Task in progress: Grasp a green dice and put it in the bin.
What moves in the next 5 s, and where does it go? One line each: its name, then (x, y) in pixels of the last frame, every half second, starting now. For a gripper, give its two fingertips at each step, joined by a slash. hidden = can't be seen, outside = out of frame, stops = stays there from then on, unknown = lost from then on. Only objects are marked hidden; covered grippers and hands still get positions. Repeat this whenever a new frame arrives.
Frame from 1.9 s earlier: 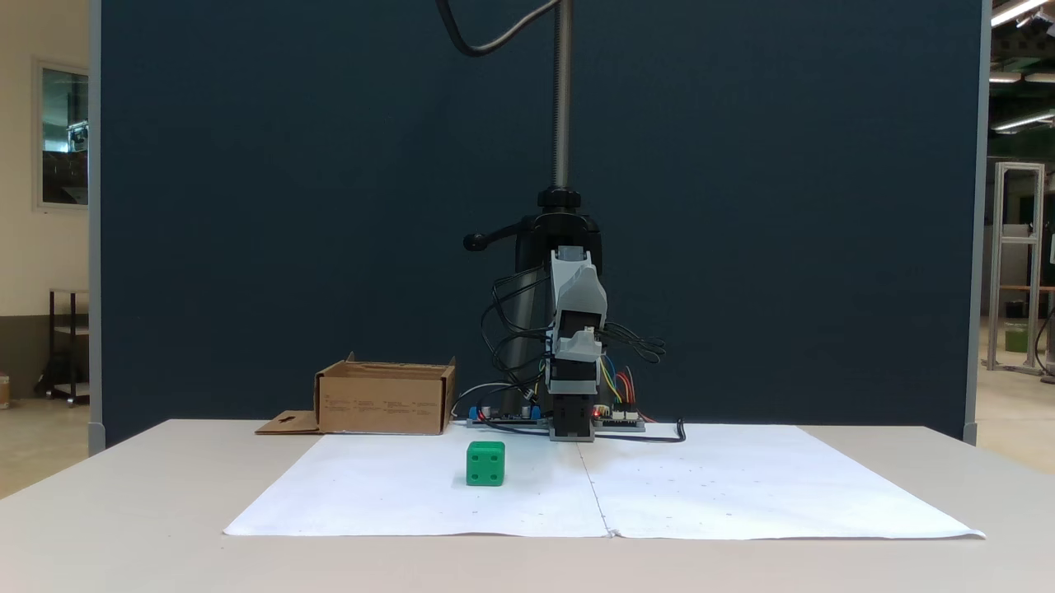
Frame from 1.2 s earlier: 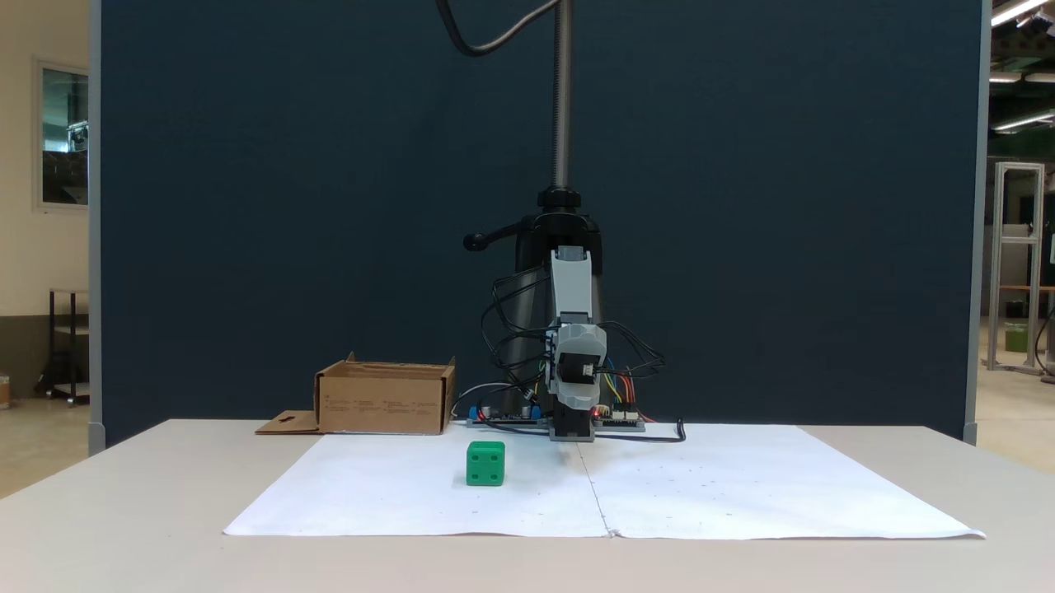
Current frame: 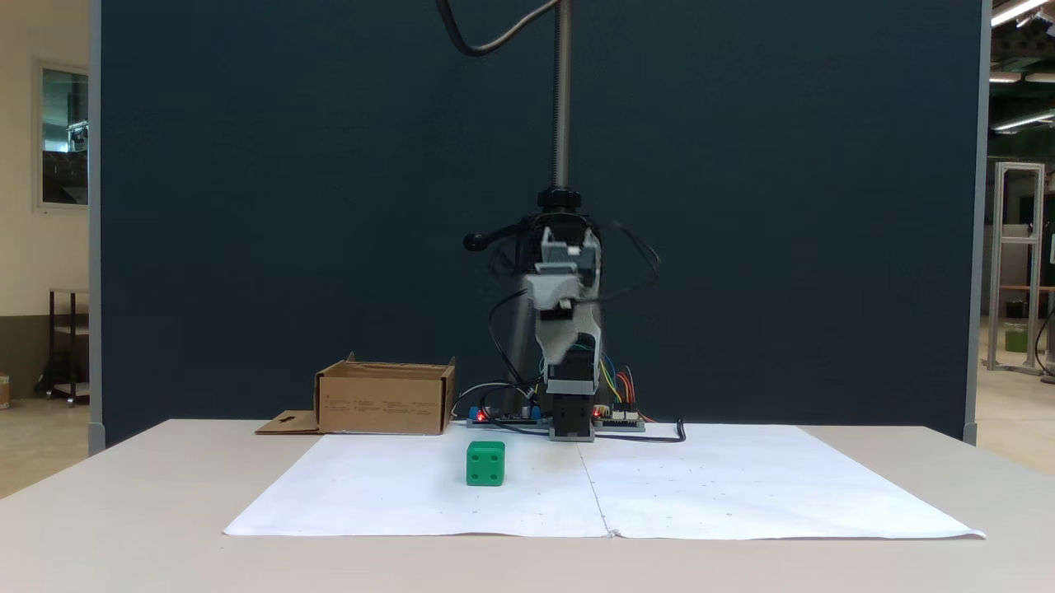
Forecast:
gripper: (552, 213)/(553, 270) (461, 310)/(494, 341) (474, 349)/(512, 368) (459, 363)/(500, 383) (455, 382)/(494, 399) (449, 399)/(485, 417) (444, 427)/(485, 440) (435, 443)/(481, 456) (419, 454)/(467, 468) (395, 473)/(448, 486) (401, 478)/(441, 489)

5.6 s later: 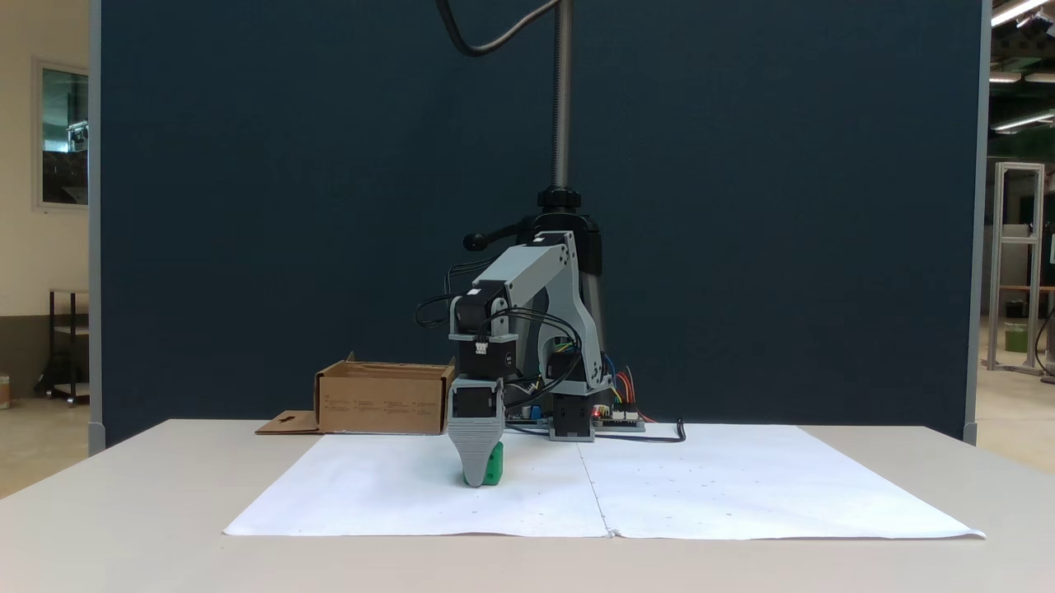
green dice: (483, 463) (438, 354) (412, 339) (392, 348) hidden hidden hidden hidden hidden hidden hidden
gripper: (405, 481)/(433, 489) (369, 292)/(390, 316) (325, 241)/(334, 262) (324, 287)/(332, 304) (322, 316)/(332, 338) (298, 232)/(313, 270) (344, 139)/(347, 196) (559, 184)/(556, 244) (597, 194)/(594, 250) (595, 282)/(593, 337) (592, 270)/(592, 321)

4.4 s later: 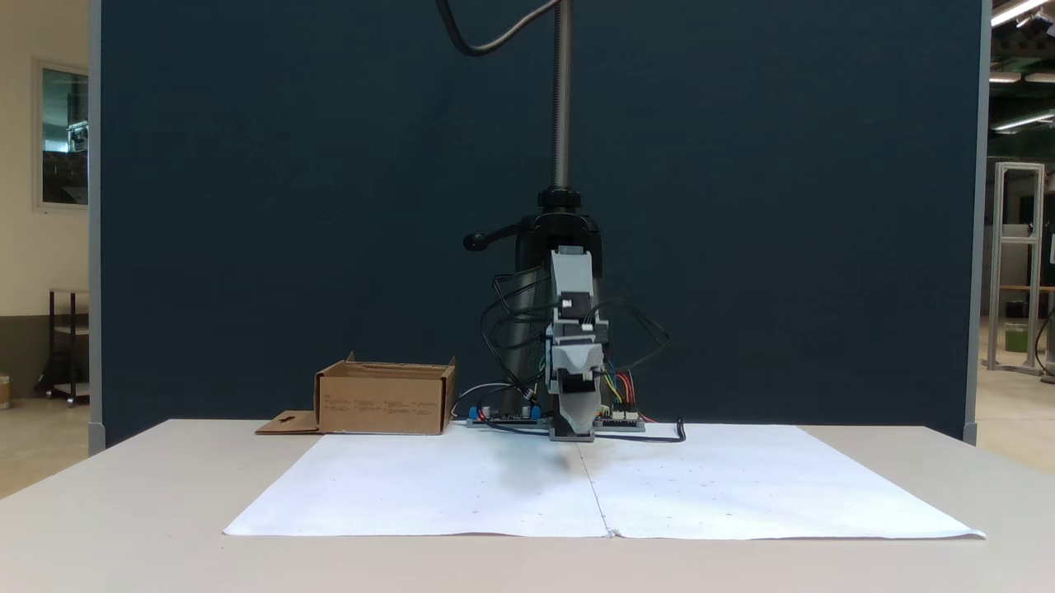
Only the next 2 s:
gripper: (596, 273)/(593, 328) (593, 280)/(592, 332) (586, 242)/(590, 287) (582, 220)/(586, 256) (581, 215)/(585, 247)

